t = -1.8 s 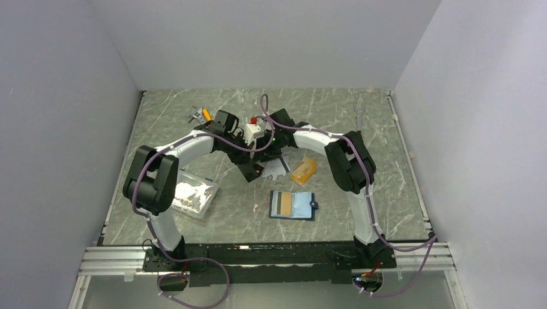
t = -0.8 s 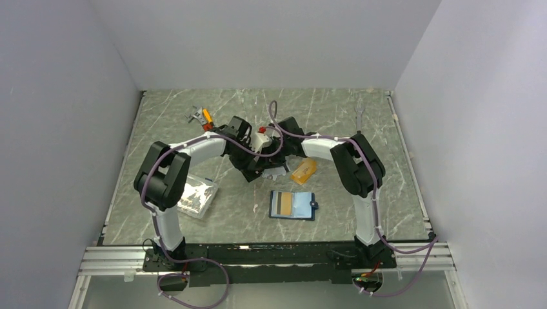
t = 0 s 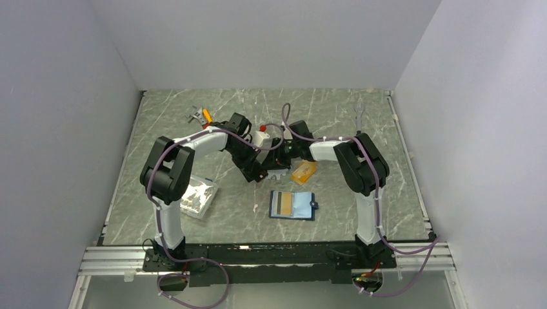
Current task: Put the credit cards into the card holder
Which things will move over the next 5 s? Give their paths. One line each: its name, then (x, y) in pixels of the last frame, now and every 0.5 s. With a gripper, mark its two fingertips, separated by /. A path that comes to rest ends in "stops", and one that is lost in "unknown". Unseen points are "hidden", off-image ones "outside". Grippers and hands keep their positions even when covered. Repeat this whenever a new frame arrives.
robot's left gripper: (251, 173)/(251, 173) (252, 175)/(252, 175) (252, 176)/(252, 176) (251, 177)/(251, 177) (249, 179)/(249, 179) (242, 153)/(245, 158) (246, 156)/(247, 161) (249, 154)/(249, 161) (251, 156)/(250, 162) (249, 162)/(249, 162) (249, 161)/(249, 161)

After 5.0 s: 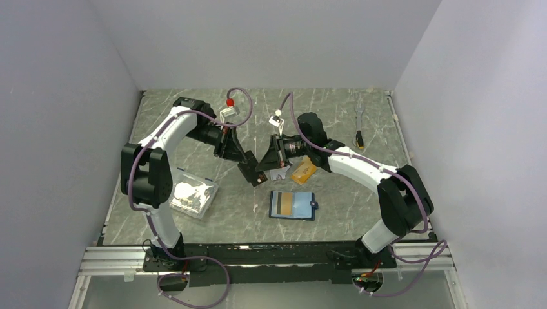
black credit card: (253, 169) (253, 161) (252, 160) (253, 158) (257, 160) (261, 169) (267, 174) (272, 177) (274, 168) (274, 162) (264, 150)
robot's left gripper: (249, 161)/(249, 161) (249, 155)/(249, 155) (248, 155)/(248, 155) (248, 152)/(248, 152) (250, 153)/(250, 153) (246, 156)/(246, 156) (248, 160)/(248, 160) (238, 156)/(250, 163) (210, 115)/(225, 132) (229, 139)/(242, 154) (248, 148)/(253, 153)
robot's right gripper: (255, 169)/(256, 169) (257, 169)/(260, 168) (259, 168)/(260, 168) (261, 168)/(262, 168) (266, 169)/(266, 169) (269, 175)/(269, 176) (275, 184)/(275, 184) (280, 186)/(280, 186) (281, 176)/(281, 176) (282, 170)/(282, 170) (271, 161)/(271, 161)

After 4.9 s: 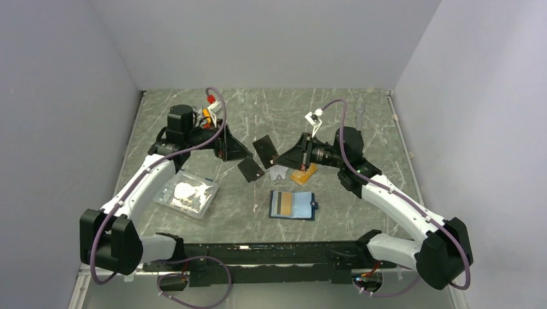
black credit card: (266, 151) (255, 144) (251, 143) (252, 145) (253, 147) (256, 151) (262, 158) (288, 184) (311, 208) (314, 214) (315, 217)
robot's left gripper: (247, 149)/(252, 155) (252, 145)/(252, 147) (251, 147)/(251, 147) (251, 148)/(251, 148) (252, 151)/(252, 151) (253, 152)/(253, 152) (254, 153)/(254, 154) (264, 173)/(271, 184) (271, 189)/(274, 202) (275, 193)/(276, 203) (274, 194)/(275, 202)
robot's right gripper: (273, 161)/(273, 161) (261, 155)/(261, 155) (257, 155)/(258, 155) (260, 155)/(261, 153) (261, 154)/(262, 153) (256, 147)/(256, 147) (257, 150)/(257, 150) (297, 195)/(297, 195) (314, 206)/(314, 206) (317, 211)/(317, 211) (316, 213)/(317, 213)

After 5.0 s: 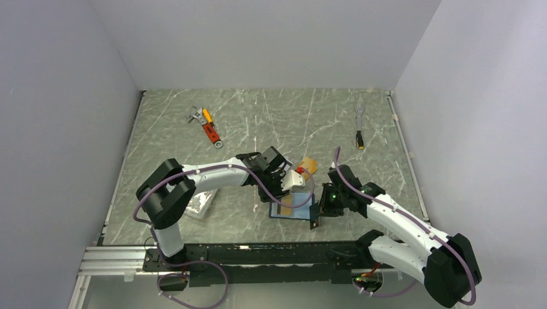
black credit card: (315, 217) (317, 215) (314, 214) (315, 213) (315, 212) (315, 213) (310, 212) (311, 211) (307, 211) (303, 211) (299, 212)
robot's left gripper: (274, 194)/(275, 201) (273, 196)/(274, 202) (273, 196)/(273, 201) (273, 196)/(273, 200) (272, 197)/(272, 200) (272, 198)/(272, 201) (271, 198)/(272, 200) (274, 195)/(274, 197) (274, 196)/(274, 197) (287, 185)/(287, 187) (292, 187)/(293, 189)
robot's right gripper: (316, 213)/(317, 213) (319, 212)/(319, 212) (315, 212)/(315, 212) (316, 210)/(316, 210) (317, 209)/(317, 209) (316, 211)/(316, 211) (312, 209)/(312, 209) (314, 209)/(314, 209) (307, 208)/(307, 208) (301, 208)/(302, 208) (300, 210)/(300, 210)

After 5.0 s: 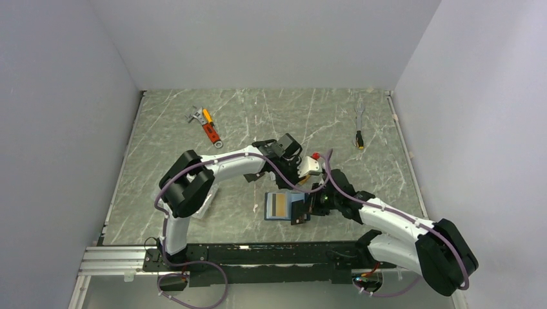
black credit card: (299, 212) (301, 213) (303, 215) (305, 216) (302, 218) (301, 217) (299, 211) (295, 204) (292, 198) (290, 196) (291, 203)
robot's left gripper: (292, 187)/(293, 189) (288, 193)/(288, 195) (284, 195)/(284, 196) (283, 195)/(283, 196) (281, 195)/(281, 195) (279, 189)/(279, 191) (260, 191)/(260, 193) (257, 191)/(257, 192) (266, 200)/(265, 202) (275, 220)/(274, 222) (270, 220)/(269, 221)
robot's right gripper: (300, 210)/(300, 210) (301, 212)/(301, 212) (306, 211)/(306, 211) (307, 213)/(307, 213) (304, 213)/(304, 213) (301, 212)/(301, 212) (295, 210)/(295, 210) (283, 214)/(283, 214) (289, 192)/(289, 192) (290, 197)/(290, 197) (294, 202)/(294, 203)

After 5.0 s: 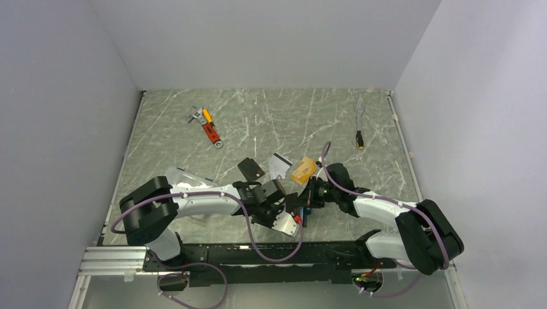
black credit card: (291, 203) (291, 208) (290, 212) (290, 214) (289, 215) (287, 213) (286, 208) (285, 207) hidden hidden hidden
robot's left gripper: (270, 219)/(269, 221) (274, 213)/(273, 214) (267, 202)/(267, 202) (266, 202)/(266, 202) (266, 202)/(266, 202) (266, 202)/(266, 202) (266, 203)/(266, 203) (266, 203)/(266, 203) (264, 204)/(264, 204) (265, 202)/(265, 202) (270, 214)/(270, 214)
robot's right gripper: (294, 202)/(294, 202) (292, 201)/(292, 201) (292, 208)/(292, 208) (292, 210)/(292, 210) (290, 212)/(290, 212) (288, 210)/(288, 210) (288, 204)/(288, 204) (287, 204)/(287, 205) (281, 203)/(291, 207) stops

